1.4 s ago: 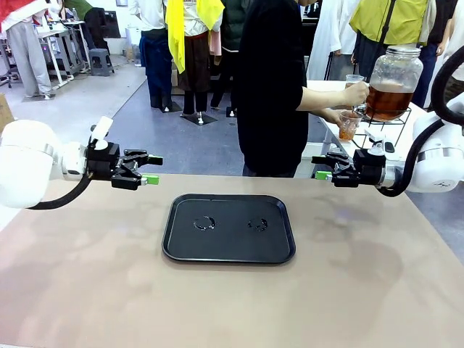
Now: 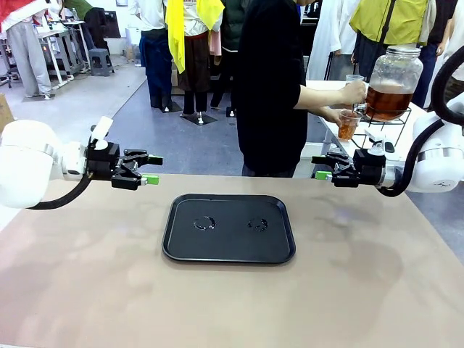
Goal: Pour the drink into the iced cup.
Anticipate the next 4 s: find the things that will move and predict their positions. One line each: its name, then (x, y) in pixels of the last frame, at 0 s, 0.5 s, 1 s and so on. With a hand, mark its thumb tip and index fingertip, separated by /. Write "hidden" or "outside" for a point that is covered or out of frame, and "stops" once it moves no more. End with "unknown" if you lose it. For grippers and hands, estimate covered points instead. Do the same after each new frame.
clear plastic cup of iced tea: (348, 125) (347, 125) (341, 124) (327, 112) (339, 109) (352, 106) (360, 104) stops
hand on the left: (362, 87)/(365, 93) (356, 88)/(358, 95) (361, 90)/(365, 96) (354, 96)/(358, 104) (320, 125)/(322, 132) (287, 154)/(286, 160) (269, 172)/(267, 177) stops
hand on the right: (340, 123)/(355, 119) (339, 122)/(353, 119) (334, 120)/(349, 116) (320, 110)/(335, 108) (332, 107)/(346, 104) (345, 104)/(358, 100) (351, 103)/(363, 96) outside outside

